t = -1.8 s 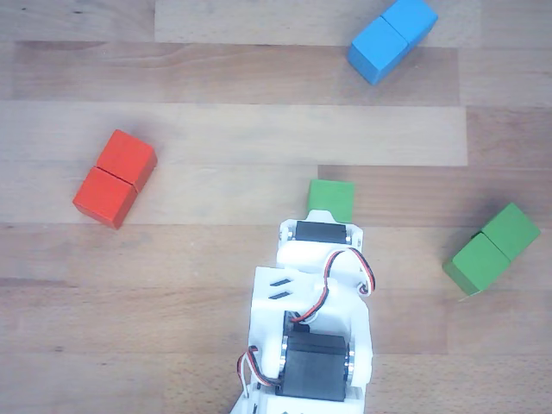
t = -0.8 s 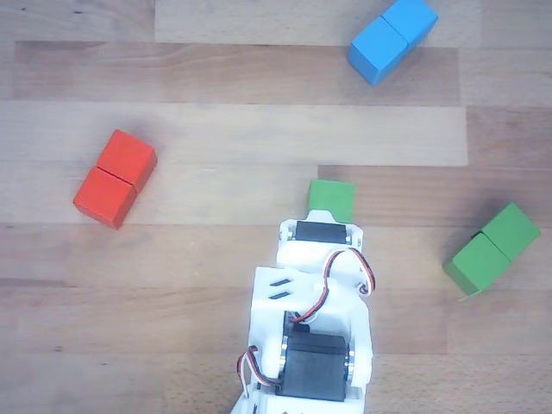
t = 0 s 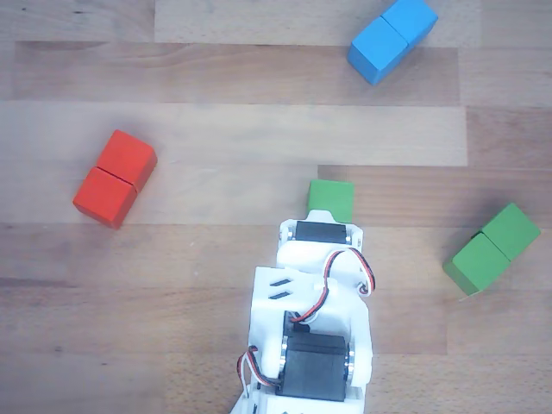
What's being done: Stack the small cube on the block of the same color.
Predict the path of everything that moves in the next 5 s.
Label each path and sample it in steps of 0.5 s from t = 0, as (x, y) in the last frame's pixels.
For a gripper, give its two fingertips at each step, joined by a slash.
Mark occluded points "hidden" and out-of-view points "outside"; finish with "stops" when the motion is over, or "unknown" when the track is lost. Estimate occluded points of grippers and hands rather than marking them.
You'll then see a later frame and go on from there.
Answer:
white robot gripper: (320, 212)/(320, 217) (320, 212)/(320, 217) (320, 212)/(320, 217) (320, 212)/(320, 217) (322, 204)/(322, 210) (329, 180)/(329, 186) (333, 176)/(333, 183) (333, 191)/(332, 199) (332, 194)/(329, 226) (336, 183)/(331, 229) (355, 182)/(347, 230)

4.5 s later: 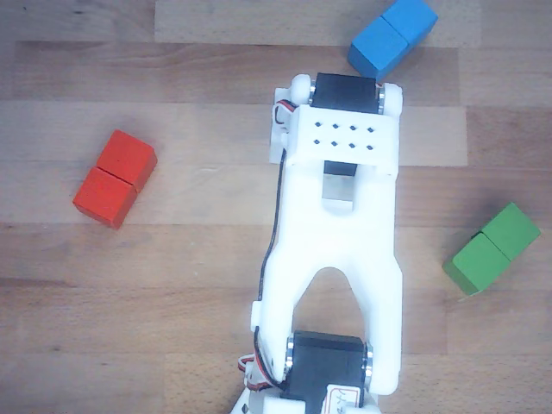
white robot gripper: (336, 183)/(331, 229) (355, 182)/(347, 230) (356, 180)/(348, 230) (344, 178)/(338, 229) (343, 174)/(337, 225) (342, 175)/(336, 225) (341, 182)/(336, 229) (340, 186)/(336, 229) (392, 171)/(382, 211) (484, 179)/(459, 215) (532, 207)/(497, 238)

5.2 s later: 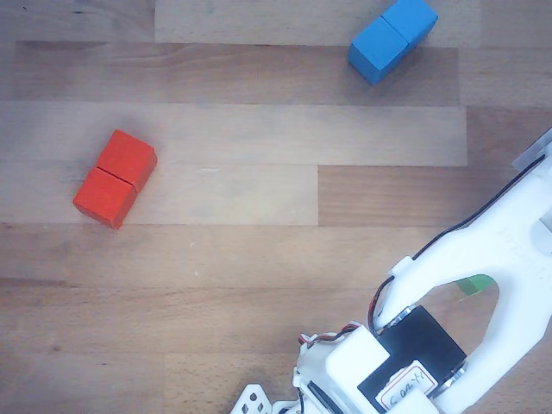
white robot gripper: (538, 217)/(502, 248) (531, 220)/(495, 250) (524, 224)/(488, 254) (520, 223)/(485, 253) (517, 224)/(482, 255) (518, 218)/(479, 254) (496, 201)/(460, 242) (441, 166)/(417, 216) (399, 152)/(384, 190) (361, 142)/(355, 164) (329, 146)/(329, 154)

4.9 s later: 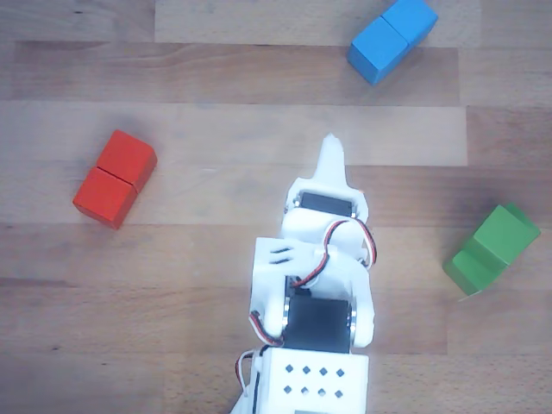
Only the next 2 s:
white robot gripper: (331, 135)/(331, 143) (320, 185)/(320, 192) (310, 204)/(310, 210) (315, 213)/(315, 219) (319, 214)/(319, 220)

